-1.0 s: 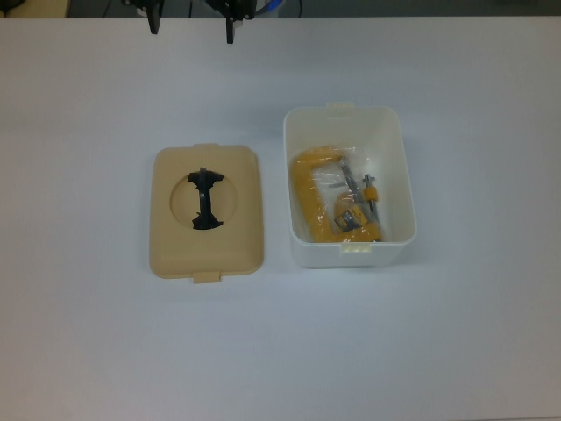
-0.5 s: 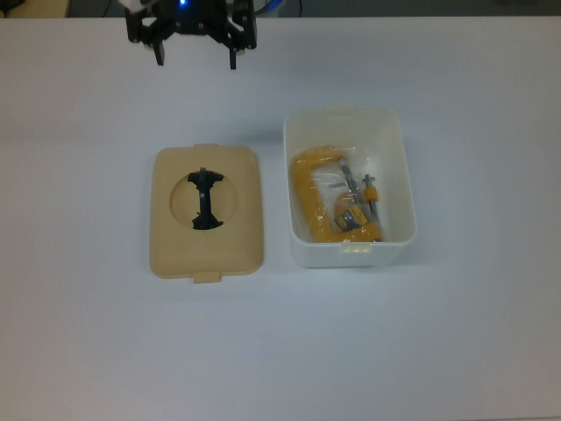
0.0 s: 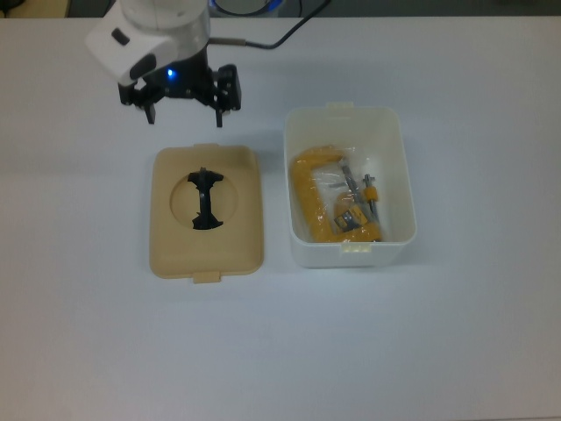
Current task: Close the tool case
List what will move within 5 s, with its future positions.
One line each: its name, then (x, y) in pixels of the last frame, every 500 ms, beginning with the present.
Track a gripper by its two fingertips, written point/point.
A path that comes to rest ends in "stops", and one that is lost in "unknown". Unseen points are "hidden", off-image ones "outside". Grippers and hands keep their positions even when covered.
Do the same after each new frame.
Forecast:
tan lid with black handle: (206, 211) (206, 211) (206, 211) (202, 213) (183, 184) (197, 137) (264, 134) (321, 150) (348, 168) (352, 172) (349, 174)
gripper: (156, 119)/(218, 123) (174, 168)/(228, 169) (188, 188)/(225, 189) (200, 193)/(208, 193) (183, 181)/(189, 181) (163, 94)/(170, 94) (281, 101)/(288, 101) (329, 120)/(336, 120) (354, 144)/(361, 144) (358, 148)/(365, 149) (357, 149)/(364, 150)

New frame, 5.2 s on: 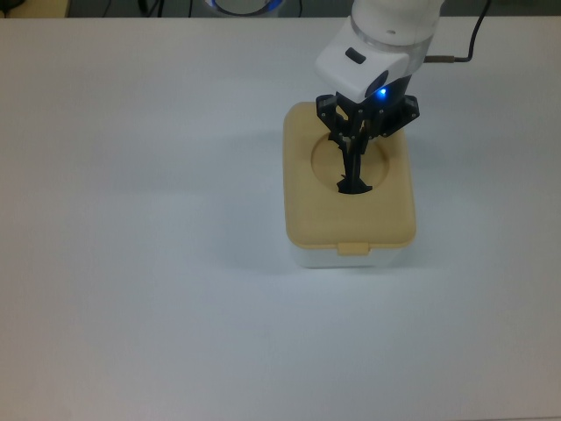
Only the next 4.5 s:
gripper: (354, 150)/(361, 150) (345, 151)/(352, 152) (349, 147)/(356, 147) (326, 140)/(365, 141) (226, 61)/(293, 67) (151, 18)/(221, 23) (159, 3)/(227, 8) (154, 2)/(222, 7) stops

